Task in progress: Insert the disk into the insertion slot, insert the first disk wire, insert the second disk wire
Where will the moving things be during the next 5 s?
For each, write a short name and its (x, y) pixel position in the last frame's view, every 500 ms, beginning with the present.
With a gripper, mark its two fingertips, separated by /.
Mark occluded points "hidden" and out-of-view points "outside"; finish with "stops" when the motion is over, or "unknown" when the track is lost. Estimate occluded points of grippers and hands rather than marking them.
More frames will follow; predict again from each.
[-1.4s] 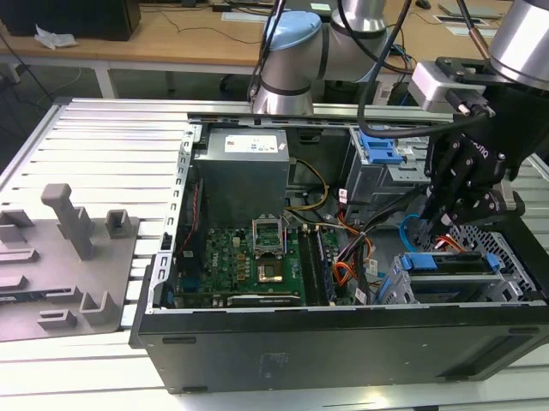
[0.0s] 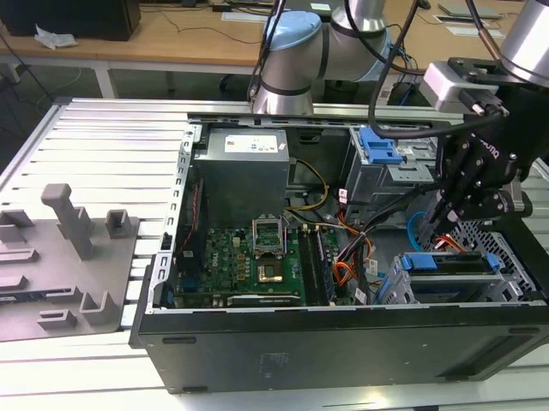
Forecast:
blue SATA cable: (415, 230) (419, 233) (422, 236) (423, 237) stops
gripper: (442, 218)/(444, 222) (446, 226)/(448, 230) (450, 235)/(453, 239) (451, 239)/(454, 244) (450, 238)/(452, 242) (451, 240)/(454, 244) (452, 241)/(454, 245) (454, 241)/(456, 245) stops

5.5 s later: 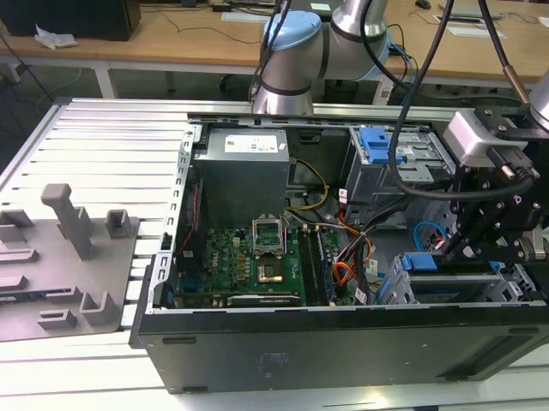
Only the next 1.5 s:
gripper: (455, 247)/(457, 251) (454, 247)/(457, 252) (456, 241)/(462, 251) (468, 234)/(468, 234)

